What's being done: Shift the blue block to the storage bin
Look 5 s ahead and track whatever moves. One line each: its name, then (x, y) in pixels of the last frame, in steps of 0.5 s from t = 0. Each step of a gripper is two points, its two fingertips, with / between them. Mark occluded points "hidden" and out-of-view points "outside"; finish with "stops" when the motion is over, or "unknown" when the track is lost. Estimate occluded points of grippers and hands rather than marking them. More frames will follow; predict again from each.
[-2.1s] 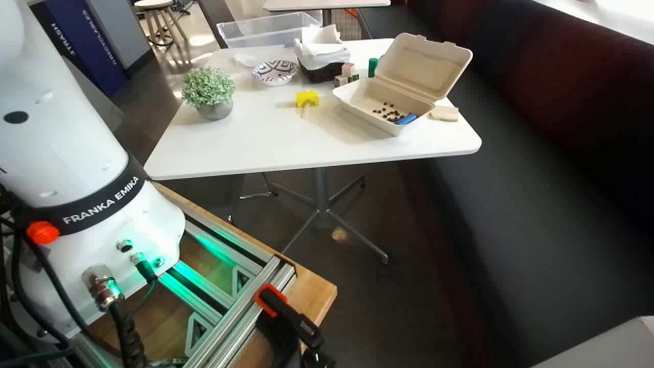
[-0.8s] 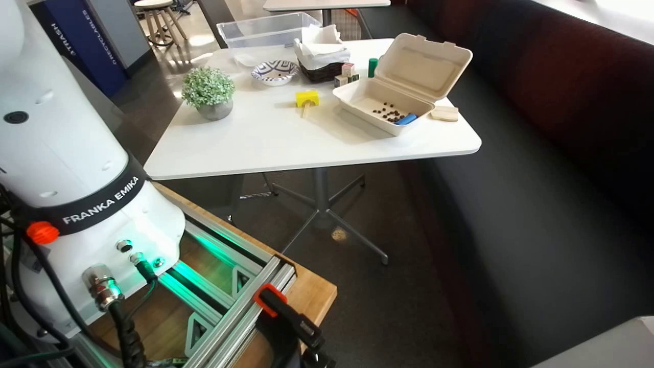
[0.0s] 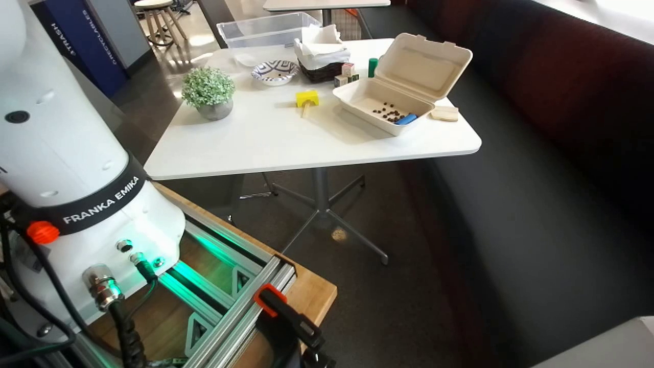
blue cylindrical block: (406, 121) (406, 121) (406, 121) (406, 121) (406, 121) (406, 121) (405, 121) (405, 121) (404, 121) (403, 116) (401, 105)
gripper: outside (403, 43)/(367, 30) (407, 66)/(373, 53) (409, 65)/(374, 53) (416, 79)/(382, 67) (414, 100)/(388, 91) (410, 113)/(397, 107) (413, 121)/(400, 115) (415, 125)/(397, 117) (410, 126)/(398, 122) (412, 124)/(402, 120)

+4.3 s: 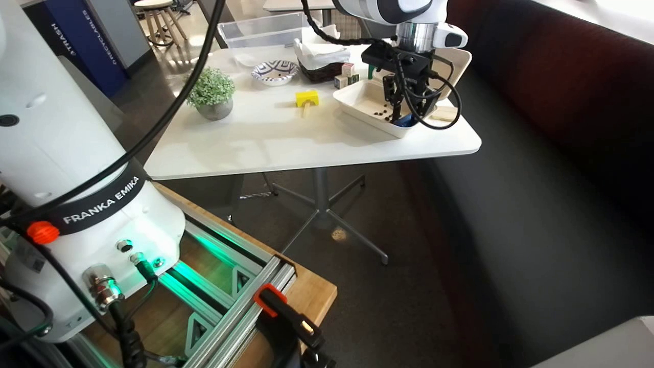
blue cylindrical block: (404, 121) (402, 110) (401, 99) (394, 83) (359, 55) (340, 48) (338, 46) (335, 32) (318, 23) (300, 15) (284, 7)
gripper: (413, 127)/(396, 120) (411, 125)/(401, 120) (413, 120)/(403, 116) (403, 87)/(392, 84) (367, 56)/(356, 53) (347, 53)/(336, 50) (347, 50)/(336, 48) (344, 35)/(333, 33) (330, 40)/(320, 38) (308, 32)/(297, 31) (289, 6)/(278, 6)

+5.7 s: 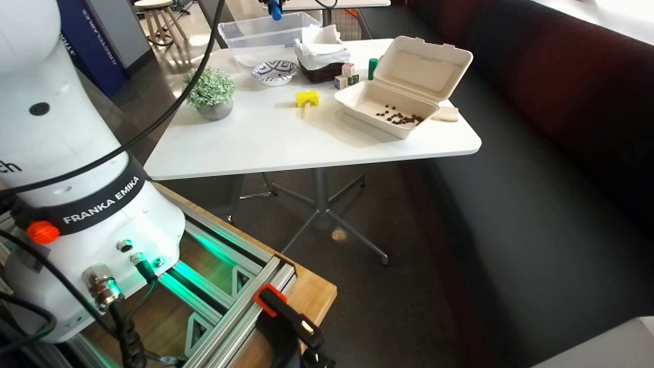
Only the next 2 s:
blue cylindrical block: (275, 10) (274, 16) (280, 45) (287, 50) (289, 52)
gripper: (280, 11)/(271, 12) (280, 14)/(271, 15) (296, 12)/(274, 15) outside outside/(297, 1)

